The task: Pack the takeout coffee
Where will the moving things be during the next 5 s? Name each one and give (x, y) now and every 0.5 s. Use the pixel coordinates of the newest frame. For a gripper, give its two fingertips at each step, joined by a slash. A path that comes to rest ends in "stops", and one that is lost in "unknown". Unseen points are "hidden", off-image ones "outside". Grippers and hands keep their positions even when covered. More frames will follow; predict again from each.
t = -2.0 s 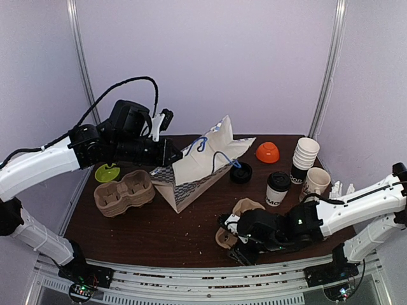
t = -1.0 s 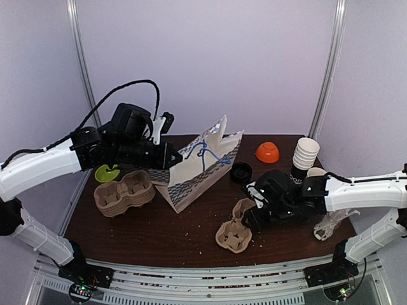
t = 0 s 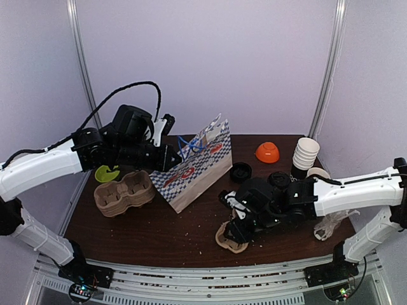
blue checkered paper bag: (194, 166) (194, 166) (195, 166) (196, 166) (199, 166) (205, 167) (204, 172) (204, 177) (203, 181) (197, 188) (194, 188)
brown cardboard cup carrier: (238, 226) (239, 225) (243, 206) (248, 184) (272, 132) (271, 112) (249, 136) (227, 159) (212, 169) (208, 177) (202, 185)
robot's left gripper: (180, 161)/(180, 161) (180, 161)/(180, 161) (180, 160)/(181, 160) (180, 152)/(180, 152) (185, 156)/(185, 156) (189, 146)/(189, 146) (192, 149)/(192, 149) (189, 152)/(189, 152) (191, 152)/(191, 152) (193, 156)/(193, 156) (193, 157)/(193, 157)
robot's right gripper: (225, 235)/(235, 228) (225, 251)/(233, 242) (229, 241)/(229, 240) (249, 194)/(249, 193) (291, 131)/(291, 130) (278, 114)/(278, 114) (238, 160)/(239, 160) (228, 163)/(229, 163) (212, 172)/(213, 171) (207, 179)/(207, 179) (193, 184)/(200, 182)

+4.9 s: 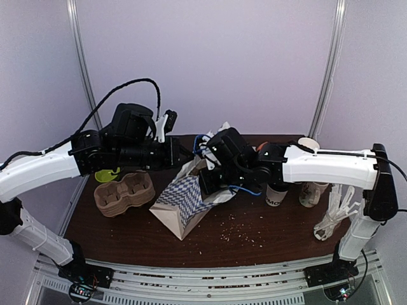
blue checkered paper bag: (194, 188) (197, 187) (201, 184) (213, 184) (213, 191) (215, 205) (223, 219) (225, 232) (217, 218) (215, 205) (217, 212)
brown cardboard cup carrier: (202, 184) (203, 194) (205, 194) (210, 198) (206, 203) (203, 214) (209, 224) (208, 234) (202, 222) (207, 206) (206, 205)
robot's left gripper: (193, 157)/(193, 157) (193, 158)/(193, 158) (194, 159)/(194, 159) (198, 158)/(198, 158) (197, 164)/(197, 164) (196, 184)/(196, 184) (199, 193)/(199, 193) (204, 215)/(204, 215) (195, 179)/(195, 179) (197, 194)/(197, 194) (201, 196)/(201, 196)
robot's right gripper: (194, 184)/(199, 182) (193, 178)/(214, 171) (243, 143)/(265, 135) (242, 158)/(263, 149) (253, 169)/(257, 167) (258, 187)/(258, 187) (257, 208)/(264, 198) (257, 220)/(264, 208) (253, 190)/(253, 190) (247, 200)/(247, 199) (250, 210)/(263, 200)

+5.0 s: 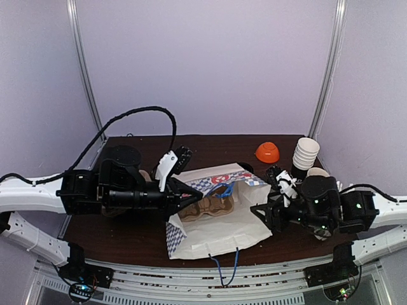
blue checkered paper bag: (218, 213) (220, 207) (219, 203) (222, 206) (226, 211) (226, 212) (226, 210) (225, 208) stops
robot's left gripper: (201, 196)/(201, 196) (209, 191)/(209, 191) (211, 180)/(211, 180) (213, 179)/(213, 179) (217, 183)/(217, 183) (220, 188)/(220, 188) (223, 188)/(223, 188) (222, 187)/(222, 187) (217, 180)/(217, 180) (217, 180)/(217, 180) (219, 185)/(219, 185)
robot's right gripper: (251, 209)/(264, 198) (271, 194)/(278, 182) (233, 217)/(242, 206) (213, 216)/(226, 208) (209, 219)/(222, 213) (203, 214)/(217, 209) (200, 209)/(213, 206) (205, 206)/(209, 205) (210, 203)/(211, 202) (203, 205)/(213, 201) (201, 205)/(205, 203)

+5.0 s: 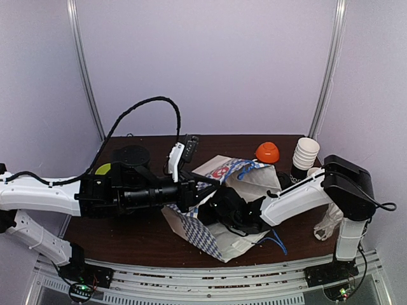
blue checkered paper bag: (225, 206) (226, 208) (230, 206) (231, 206) (230, 209) (231, 213) (233, 214) (234, 211) (230, 209) (232, 208) (235, 205)
brown cardboard cup carrier: (211, 203) (212, 205) (214, 201) (217, 200) (216, 207) (217, 209) (218, 209) (219, 207) (217, 205) (218, 204) (220, 199)
robot's left gripper: (219, 185)/(219, 185) (216, 181)/(216, 181) (214, 182)/(214, 182) (211, 186)/(211, 186) (220, 181)/(220, 181) (229, 188)/(229, 188) (229, 191)/(229, 191) (227, 187)/(227, 187) (226, 185)/(226, 185) (229, 185)/(229, 185) (230, 187)/(230, 187)
robot's right gripper: (201, 205)/(205, 203) (207, 203)/(208, 203) (211, 200)/(211, 200) (217, 193)/(217, 193) (207, 210)/(219, 203) (203, 212)/(220, 204) (211, 212)/(217, 209) (217, 209)/(220, 207) (215, 200)/(217, 199) (211, 201)/(214, 200) (209, 196)/(214, 195)

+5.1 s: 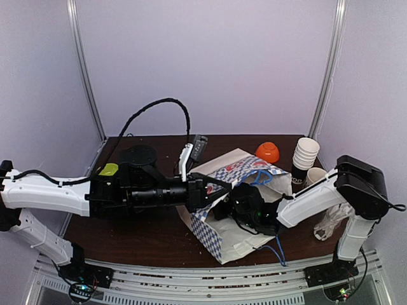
blue checkered paper bag: (235, 205) (232, 206) (226, 203) (231, 195) (229, 193) (220, 195) (205, 179) (190, 172) (186, 175) stops
brown cardboard cup carrier: (220, 198) (217, 203) (212, 208) (233, 216) (230, 212) (206, 200) (195, 196) hidden hidden hidden hidden
robot's left gripper: (230, 188)/(231, 188) (227, 187)/(227, 187) (209, 175)/(209, 175) (190, 164)/(190, 164) (203, 165)/(203, 165) (201, 161)/(201, 161) (176, 145)/(176, 145) (167, 146)/(167, 146) (169, 146)/(169, 146) (149, 161)/(152, 147) (144, 161)/(160, 142)
robot's right gripper: (208, 197)/(214, 195) (207, 205)/(215, 202) (204, 214)/(216, 208) (204, 212)/(222, 200) (205, 204)/(222, 191) (209, 177)/(224, 165) (277, 112)/(294, 112) (285, 133)/(308, 135) (284, 132)/(307, 135) (274, 140)/(299, 140) (249, 157)/(275, 155)

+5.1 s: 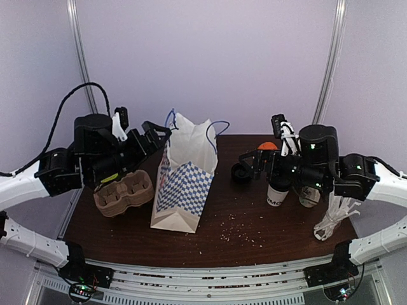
blue checkered paper bag: (185, 176) (185, 177) (185, 178) (198, 170) (200, 168) (195, 163) (205, 166) (206, 173) (202, 178) stops
robot's left gripper: (150, 149)/(170, 132) (164, 159)/(185, 156) (177, 154)/(177, 154) (179, 135)/(179, 135) (168, 136)/(168, 136) (171, 134)/(171, 134) (186, 133)/(186, 133) (175, 161)/(176, 155) (153, 164)/(165, 144) (156, 205)/(163, 205) (151, 201)/(157, 200)
robot's right gripper: (240, 157)/(265, 156) (230, 150)/(256, 152) (236, 148)/(261, 150) (252, 146)/(277, 148) (266, 140)/(292, 142) (267, 139)/(293, 141) (267, 139)/(293, 141) (266, 141)/(292, 143) (264, 142)/(290, 144) (260, 154)/(287, 154) (262, 153)/(288, 153)

